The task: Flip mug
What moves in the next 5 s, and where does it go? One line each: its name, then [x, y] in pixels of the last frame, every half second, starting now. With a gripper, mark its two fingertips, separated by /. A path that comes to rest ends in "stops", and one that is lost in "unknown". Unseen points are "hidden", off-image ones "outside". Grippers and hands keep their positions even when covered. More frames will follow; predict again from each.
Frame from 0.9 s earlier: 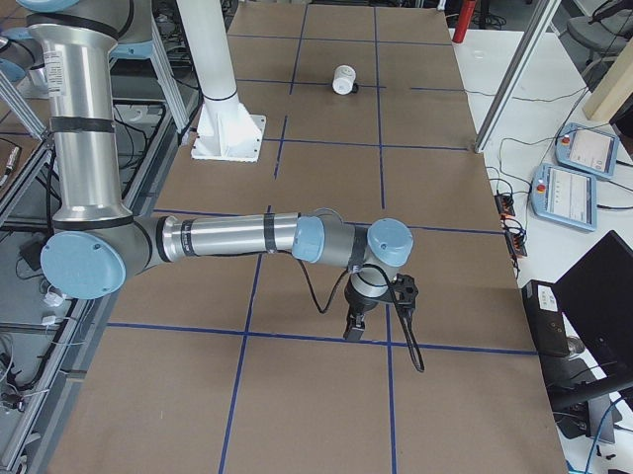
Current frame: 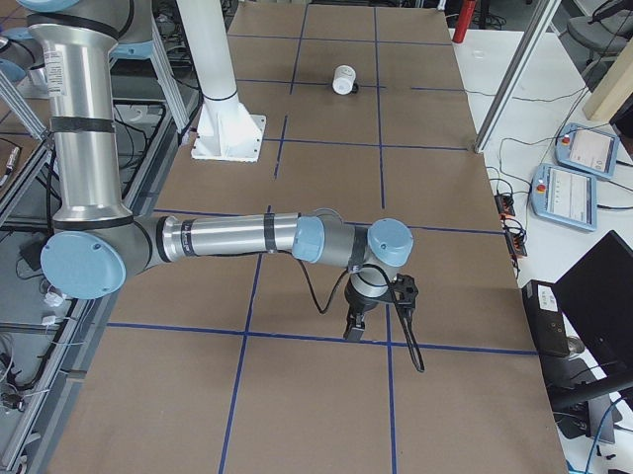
white mug with black handle: [344, 80] [344, 80] [344, 80] [344, 80] [344, 80] [345, 81] [346, 82] [349, 85] [359, 95] [364, 109] [354, 120]
left gripper: outside outside [347, 42]/[346, 45] [346, 50]/[346, 54] [345, 64]/[345, 68] [344, 70]/[344, 74] [345, 73]/[345, 75] [349, 78]/[349, 79] [361, 91]/[360, 90] [369, 108]/[367, 106] [359, 122]/[358, 119]

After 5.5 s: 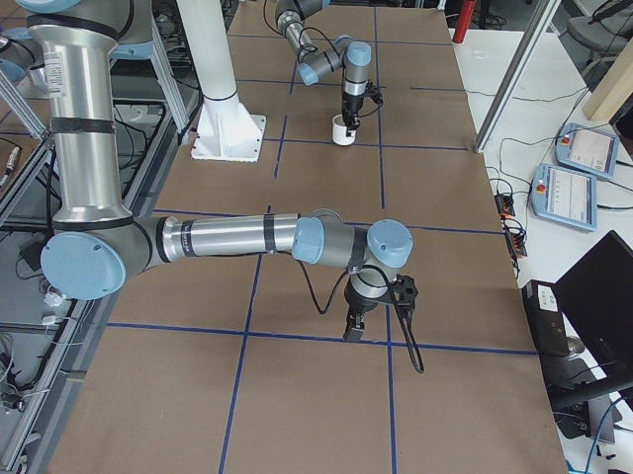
left gripper: [349, 136]/[348, 133] [353, 116]/[352, 113] [357, 96]/[355, 92] outside outside outside outside outside outside outside outside

